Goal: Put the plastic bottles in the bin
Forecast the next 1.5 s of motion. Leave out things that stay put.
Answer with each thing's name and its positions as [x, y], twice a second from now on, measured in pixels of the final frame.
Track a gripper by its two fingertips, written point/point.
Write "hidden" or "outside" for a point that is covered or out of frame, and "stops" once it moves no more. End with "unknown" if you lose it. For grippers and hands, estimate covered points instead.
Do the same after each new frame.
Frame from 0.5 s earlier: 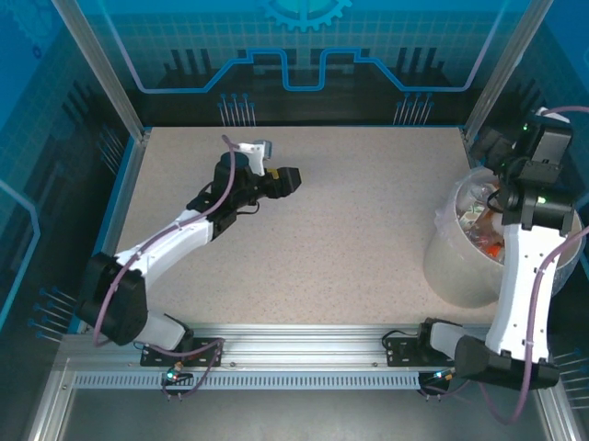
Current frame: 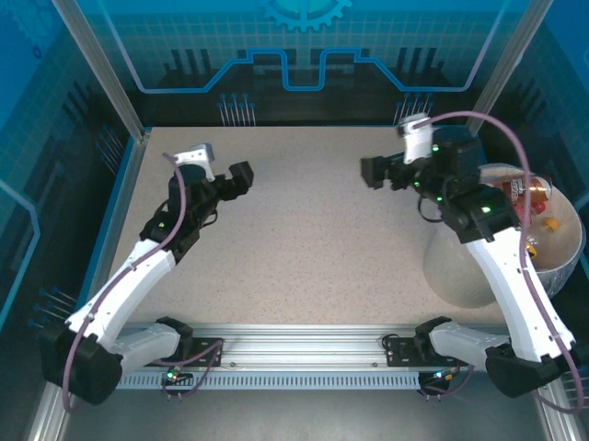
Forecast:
robot's left gripper: [214, 172]/[245, 165] [162, 214]/[195, 199] [170, 227]/[201, 216] [183, 219]/[213, 214]
robot's right gripper: [367, 159]/[405, 148] [347, 196]/[378, 186] [374, 217]/[405, 211] [377, 212]/[408, 205]

